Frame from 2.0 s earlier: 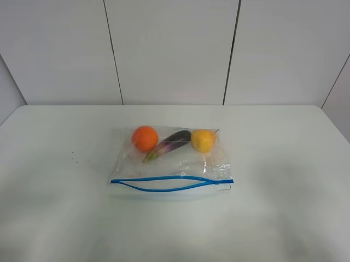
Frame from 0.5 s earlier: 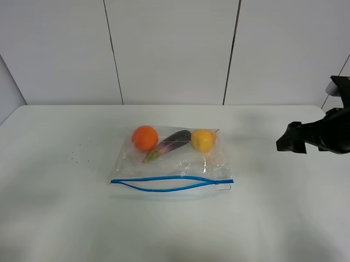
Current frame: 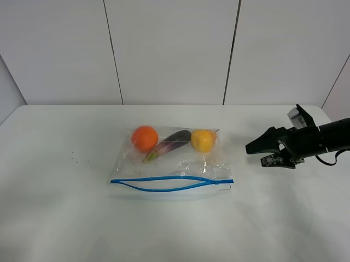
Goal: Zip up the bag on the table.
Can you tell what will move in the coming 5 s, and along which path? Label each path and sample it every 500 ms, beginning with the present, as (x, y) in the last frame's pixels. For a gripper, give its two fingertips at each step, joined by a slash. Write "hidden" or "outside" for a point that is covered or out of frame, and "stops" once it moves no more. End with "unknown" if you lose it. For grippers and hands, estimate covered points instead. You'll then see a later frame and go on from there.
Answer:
right gripper: (246, 149)/(261, 162) (234, 151)/(245, 165) (222, 158)/(235, 169) (211, 161)/(224, 172) (208, 162)/(220, 174) (205, 165)/(216, 175) (207, 167)/(215, 175) (208, 169)/(214, 174) (211, 171)/(213, 174) stops

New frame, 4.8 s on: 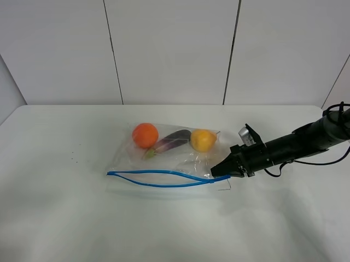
clear zip bag with blue zipper: (170, 156) (169, 155) (173, 144) (179, 138) (182, 136) stops
orange: (145, 135) (146, 135) (155, 133) (163, 133) (166, 134) stops
purple eggplant: (170, 142) (170, 144) (172, 143) (179, 146) (182, 147) (182, 147) (182, 147) hidden hidden hidden hidden
yellow pear: (203, 140) (204, 142) (209, 144) (214, 153) (217, 157) (217, 157) (217, 157) hidden hidden hidden (217, 157)
left gripper: outside outside outside outside outside (42, 84)/(70, 113) (109, 108)/(122, 161) (151, 114)/(157, 172) (185, 115)/(187, 172) (211, 115)/(209, 172) (215, 114)/(214, 169)
right gripper: (212, 172)/(213, 174) (210, 171)/(212, 174) (212, 151)/(214, 154) (214, 141)/(215, 144) (214, 138)/(215, 141) stops

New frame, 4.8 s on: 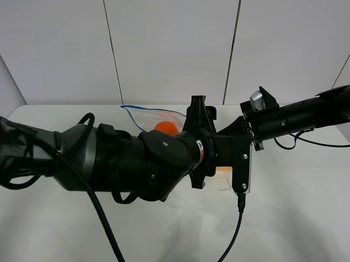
left gripper: (214, 113)/(213, 170) (216, 117)/(214, 166) (218, 122)/(215, 163) (219, 128)/(216, 161) (218, 130)/(216, 158) (217, 135)/(215, 154) (215, 143)/(215, 147) (215, 144)/(215, 147) (215, 144)/(215, 147) (213, 143)/(213, 146) (199, 138)/(199, 141)

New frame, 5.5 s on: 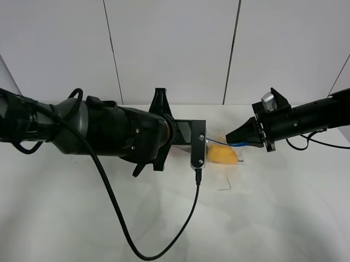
left gripper: (176, 129)/(176, 132) (151, 121)/(151, 124) (137, 117)/(137, 120) (132, 116)/(132, 119) (128, 117)/(128, 120) (125, 115)/(126, 122) (101, 110)/(107, 125) (72, 106)/(83, 124) outside outside outside

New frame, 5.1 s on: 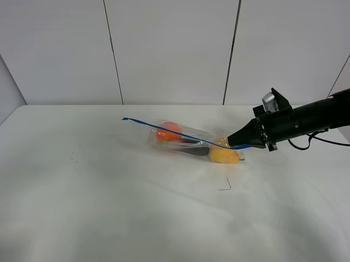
clear zip bag with blue zipper: (188, 141) (188, 141) (188, 141) (188, 141) (188, 144) (191, 153) (193, 163) (194, 172) stops
orange: (169, 134) (169, 134) (169, 134) (169, 134) (169, 135) (168, 140) (167, 145) (166, 150) stops
purple eggplant: (185, 146) (185, 146) (185, 146) (185, 147) (185, 147) (186, 152) (187, 156) (189, 160) stops
right gripper: (228, 140)/(229, 143) (228, 140)/(229, 143) (228, 140)/(229, 143) (227, 139)/(230, 144) (229, 139)/(236, 145) (245, 142)/(262, 146) (261, 145)/(288, 146) (283, 147)/(320, 145) (301, 155)/(333, 155) (319, 162)/(346, 165) (332, 183)/(349, 187)

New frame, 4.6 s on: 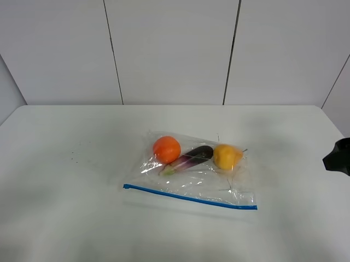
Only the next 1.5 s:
right gripper: (324, 164)/(349, 168) (336, 190)/(349, 195) outside outside

